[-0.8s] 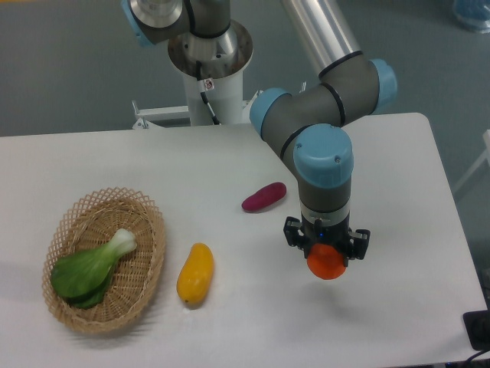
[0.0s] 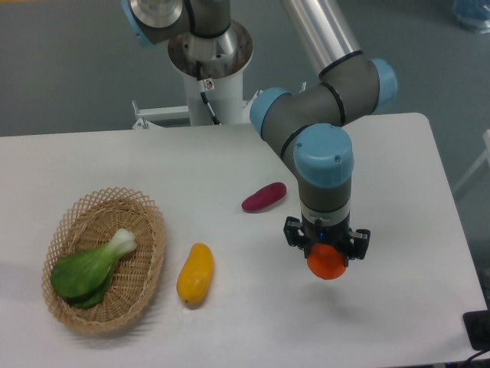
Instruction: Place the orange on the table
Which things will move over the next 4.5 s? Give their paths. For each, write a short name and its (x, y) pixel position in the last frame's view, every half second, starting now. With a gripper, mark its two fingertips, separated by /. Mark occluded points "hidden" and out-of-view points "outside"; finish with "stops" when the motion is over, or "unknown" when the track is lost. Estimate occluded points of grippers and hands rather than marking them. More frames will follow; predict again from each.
orange: (326, 261) (322, 259) (316, 253) (306, 242) (298, 235) (294, 232) stops
gripper: (345, 261)/(310, 254) (341, 260)/(307, 253) (334, 254)/(300, 248) (320, 242)/(289, 234) (314, 234)/(283, 225) (308, 228)/(278, 217) (311, 229)/(273, 216) (324, 239)/(284, 226) (353, 233)/(311, 219) (374, 230)/(332, 209)

